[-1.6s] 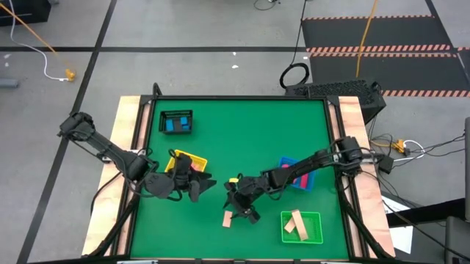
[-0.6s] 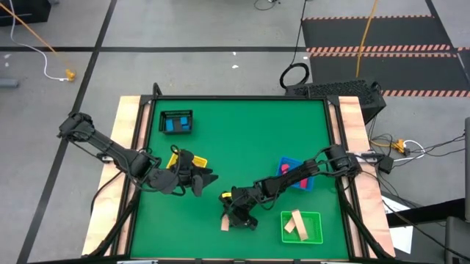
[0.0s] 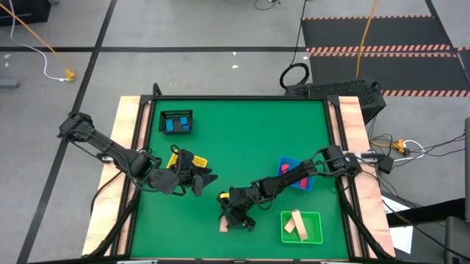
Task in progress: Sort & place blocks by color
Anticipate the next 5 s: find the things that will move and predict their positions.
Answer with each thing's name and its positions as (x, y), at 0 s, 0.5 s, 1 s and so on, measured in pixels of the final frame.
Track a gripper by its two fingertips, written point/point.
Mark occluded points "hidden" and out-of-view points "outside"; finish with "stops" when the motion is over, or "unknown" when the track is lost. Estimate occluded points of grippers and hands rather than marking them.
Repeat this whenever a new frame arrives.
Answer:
short wooden block: (224, 224) (227, 221) (230, 219) (232, 218) (231, 219) (229, 214) (261, 207) (289, 210) (302, 221) (306, 225) (315, 237)
green basket: (302, 227) (302, 227) (302, 227) (302, 227) (302, 227) (302, 227) (302, 227) (306, 233) (315, 245) (319, 251) (319, 251)
long wooden block: (300, 225) (300, 225) (300, 225) (300, 225) (300, 225) (300, 225) (300, 225) (304, 230) (314, 247) (321, 259) (321, 259)
narrow wooden block: (292, 224) (292, 224) (292, 224) (292, 224) (292, 224) (292, 224) (292, 224) (295, 231) (303, 248) (306, 258) (306, 258)
robot's left gripper: (213, 171)/(218, 176) (213, 172)/(218, 177) (213, 174)/(218, 179) (213, 174)/(218, 180) (213, 174)/(218, 179) (213, 174)/(218, 179) (213, 171)/(219, 177) (215, 164)/(221, 170) stops
robot's right gripper: (227, 225)/(220, 218) (228, 225)/(225, 217) (230, 220)/(228, 211) (230, 223)/(224, 211) (232, 224)/(226, 212) (232, 218)/(230, 213) (252, 202)/(250, 197) (294, 210)/(293, 204) (298, 222)/(298, 217) (316, 234)/(314, 229) (325, 247)/(323, 241)

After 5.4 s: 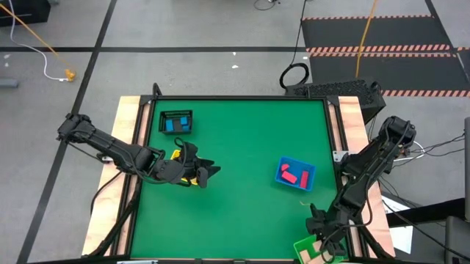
short wooden block: (319, 244) (318, 242) (318, 242) (318, 241) (317, 239) (311, 235) (302, 226) (301, 223) (302, 220) stops
green basket: (319, 251) (319, 251) (319, 251) (318, 250) (318, 248) (311, 244) (300, 234) (298, 229) stops
long wooden block: (321, 259) (320, 259) (320, 259) (321, 258) (320, 255) (311, 252) (299, 241) (297, 237) (299, 234) stops
narrow wooden block: (306, 258) (306, 258) (306, 258) (306, 257) (306, 256) (297, 249) (286, 237) (283, 232) (285, 230) stops
robot's right gripper: (322, 251)/(319, 243) (324, 253)/(318, 242) (314, 239)/(308, 229) (313, 240)/(307, 230) (310, 235)/(309, 234) (305, 231)/(305, 231) (297, 220)/(297, 220) (295, 217)/(295, 217) (298, 214)/(298, 214) (301, 221)/(300, 213) (302, 211)/(299, 203)

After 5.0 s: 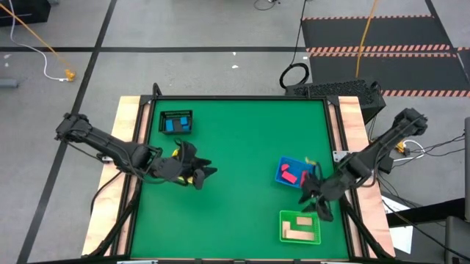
robot's left gripper: (212, 163)/(218, 170) (196, 136)/(202, 143) (161, 113)/(169, 120) (144, 105)/(150, 111) (184, 120)/(188, 127) (186, 127)/(191, 133) stops
robot's right gripper: (303, 213)/(300, 205) (293, 166)/(294, 158) (295, 138)/(299, 132) (298, 128)/(303, 123) (297, 127)/(302, 123) (287, 132)/(291, 127) (287, 133)/(291, 129) (289, 136)/(292, 133) stops

